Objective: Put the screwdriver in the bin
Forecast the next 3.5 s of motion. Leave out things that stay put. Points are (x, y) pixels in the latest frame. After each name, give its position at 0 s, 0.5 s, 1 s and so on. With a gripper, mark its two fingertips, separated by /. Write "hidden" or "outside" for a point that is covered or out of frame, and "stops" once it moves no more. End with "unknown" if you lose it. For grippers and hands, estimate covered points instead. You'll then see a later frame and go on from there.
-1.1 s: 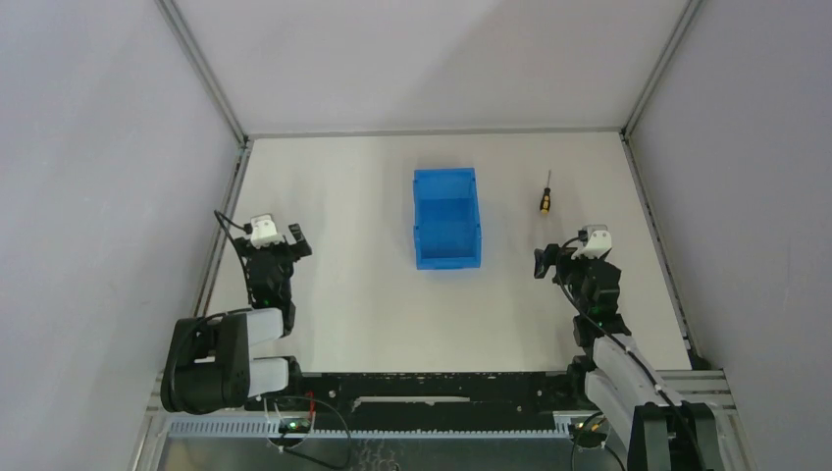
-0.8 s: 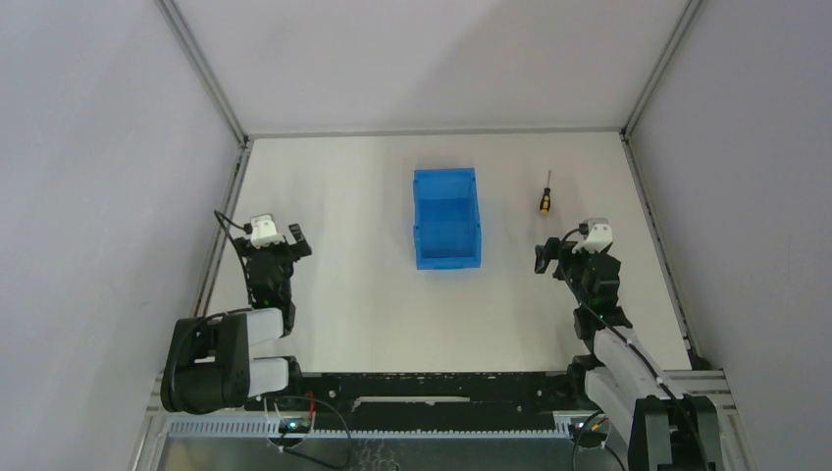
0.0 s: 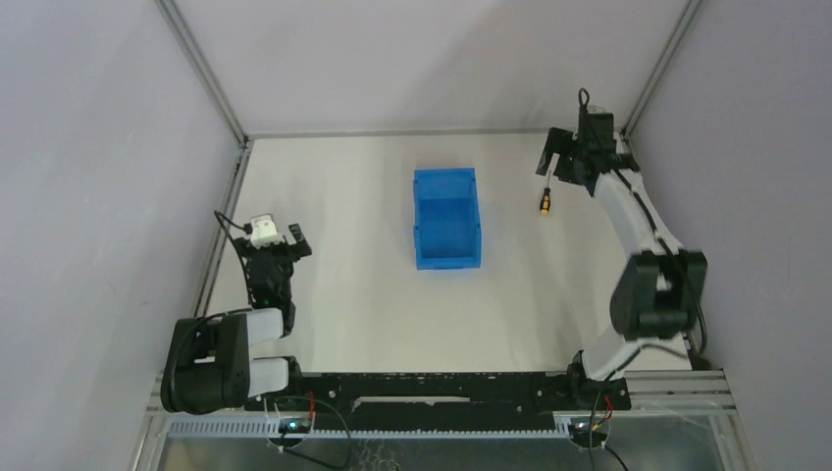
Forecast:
black and yellow screwdriver: (546, 196) (546, 196) (542, 193) (507, 183) (451, 221) (443, 236) stops
right gripper: (539, 173)/(556, 178) (529, 193)/(558, 200) (534, 204)/(544, 207) (498, 200)/(509, 202) (444, 232)/(454, 233) (436, 241)/(449, 243) (444, 215)/(467, 218) (558, 210)/(577, 218)

